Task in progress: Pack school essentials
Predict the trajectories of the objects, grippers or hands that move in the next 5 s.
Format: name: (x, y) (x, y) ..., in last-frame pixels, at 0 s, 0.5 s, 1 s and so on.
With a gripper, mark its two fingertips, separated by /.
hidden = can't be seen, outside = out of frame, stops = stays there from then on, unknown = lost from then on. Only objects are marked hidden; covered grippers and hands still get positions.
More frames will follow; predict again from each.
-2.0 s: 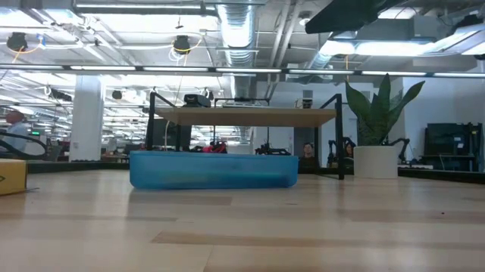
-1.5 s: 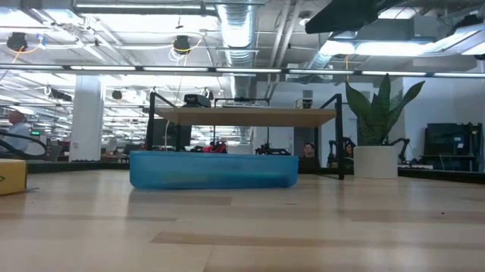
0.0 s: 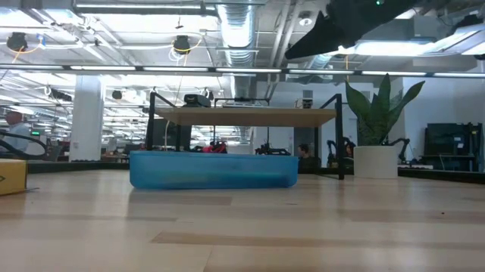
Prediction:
small lime green box: hidden hidden (73, 79) (175, 127) (183, 157) (182, 162) stops
robot's left gripper: outside outside (86, 54)/(86, 54) (185, 130)/(185, 130) (201, 129)/(192, 132) (195, 145)/(188, 150) (192, 119)/(186, 118) (110, 76)/(106, 73) (6, 63)/(1, 57) outside outside

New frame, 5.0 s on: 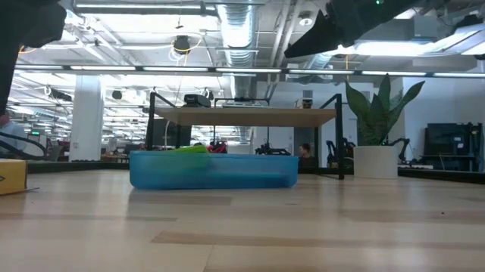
yellow and green crayon box: (5, 177) (3, 176) (1, 176) hidden hidden hidden hidden hidden (180, 85) (198, 136) (193, 147)
robot's left gripper: outside outside outside outside outside outside outside (33, 130)/(15, 128) (202, 92)/(208, 86) (214, 144)/(220, 143) (214, 143)/(221, 143)

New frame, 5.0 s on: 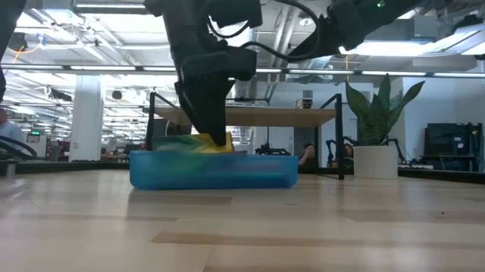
robot's left gripper: (213, 144)/(220, 145) (224, 109)/(225, 112) (199, 102)/(199, 103) (186, 40)/(186, 40) (166, 55)/(166, 55) (156, 85)/(156, 85) (135, 118)/(135, 118) (146, 101)/(146, 101) (148, 76)/(148, 76) (135, 100)/(135, 100) (126, 142)/(126, 142)
robot's right gripper: (288, 59)/(289, 58) (290, 63)/(291, 62) (290, 63)/(291, 62) (288, 67)/(290, 66) (273, 105)/(276, 105) (268, 105)/(269, 105) (267, 124)/(267, 124) (268, 116)/(268, 116) (272, 109)/(272, 109) (280, 120)/(281, 120) (282, 122)/(282, 122)

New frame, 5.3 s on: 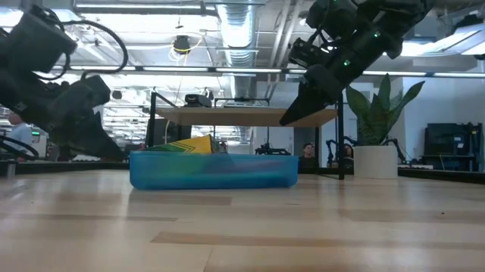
translucent blue pencil case: (214, 170) (214, 170) (212, 170) (208, 171) (207, 171) (194, 172) (181, 174) stops
small lime green box: (179, 165) (179, 165) (177, 165) (167, 165) (165, 165) (150, 166) (130, 167) (126, 168) stops
yellow and green crayon box: (189, 151) (189, 151) (187, 151) (183, 151) (183, 151) (175, 151) (164, 149) stops
robot's left gripper: (125, 157)/(125, 157) (136, 177)/(136, 177) (144, 182)/(144, 182) (140, 186)/(140, 186) (140, 186)/(140, 186) (142, 185)/(142, 185) (130, 189)/(130, 189) (106, 196)/(106, 196) (111, 186)/(111, 186) (125, 184)/(125, 184) (136, 179)/(136, 179)
robot's right gripper: (282, 121)/(282, 121) (289, 160)/(289, 160) (289, 180)/(289, 180) (315, 186)/(314, 186) (293, 167)/(293, 166) (273, 182)/(273, 182) (292, 190)/(292, 190) (315, 186)/(315, 186) (295, 178)/(295, 178) (280, 190)/(280, 190) (275, 184)/(275, 184)

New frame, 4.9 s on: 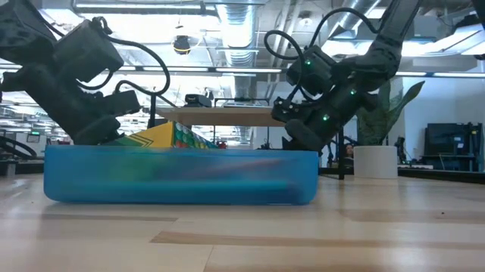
translucent blue pencil case: (183, 175) (183, 175) (183, 175) (183, 175) (183, 175) (183, 175) (185, 175) (182, 176) (169, 176) (162, 174) (174, 169)
small lime green box: (124, 168) (125, 168) (125, 168) (125, 168) (125, 168) (125, 168) (126, 168) (123, 168) (102, 169) (88, 169) (91, 169)
yellow and green crayon box: (165, 148) (166, 148) (166, 148) (166, 148) (166, 148) (166, 148) (167, 148) (165, 148) (149, 147) (142, 147) (147, 146)
robot's left gripper: (135, 181)/(135, 181) (142, 165)/(142, 165) (126, 177)/(126, 177) (128, 175)/(128, 175) (128, 176)/(128, 176) (135, 173)/(135, 173) (146, 181)/(146, 181) (148, 176)/(148, 176) (151, 173)/(151, 173) (165, 158)/(165, 158) (170, 147)/(170, 147)
robot's right gripper: (276, 186)/(276, 186) (270, 158)/(271, 158) (283, 168)/(283, 168) (278, 180)/(279, 180) (279, 181)/(280, 181) (275, 179)/(275, 179) (275, 178)/(275, 178) (271, 175)/(272, 175) (265, 153)/(265, 153) (262, 145)/(262, 145) (262, 126)/(262, 126)

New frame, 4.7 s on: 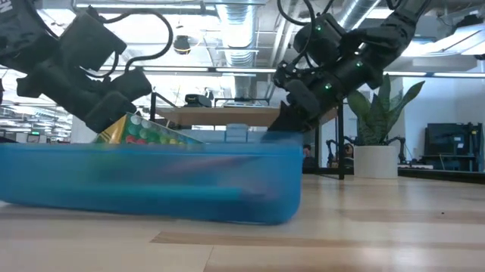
translucent blue pencil case: (164, 174) (181, 166) (189, 155) (186, 141) (171, 153) (170, 155) (171, 158) (187, 161) (210, 162) (213, 161) (215, 159)
small lime green box: (87, 169) (94, 169) (94, 169) (94, 169) (94, 169) (94, 169) (96, 170) (117, 170) (147, 169) (155, 168) (160, 168)
yellow and green crayon box: (143, 147) (150, 146) (152, 146) (152, 146) (152, 146) (152, 146) (153, 149) (168, 153) (189, 155) stops
robot's left gripper: (166, 155)/(166, 155) (176, 135)/(176, 135) (177, 133)/(177, 133) (173, 120)/(173, 120) (139, 53)/(139, 53) outside (62, 95)/(62, 95) (128, 125)/(128, 125) (176, 142)/(176, 142) (219, 129)/(219, 129) (223, 75)/(223, 75)
robot's right gripper: (262, 142)/(262, 142) (262, 118)/(262, 118) (250, 84)/(250, 85) (232, 59)/(232, 60) (200, 112)/(199, 113) (200, 121)/(200, 122) (202, 124)/(202, 124) (218, 117)/(217, 118) (244, 85)/(244, 86) (310, 95)/(308, 96) (297, 150)/(296, 150)

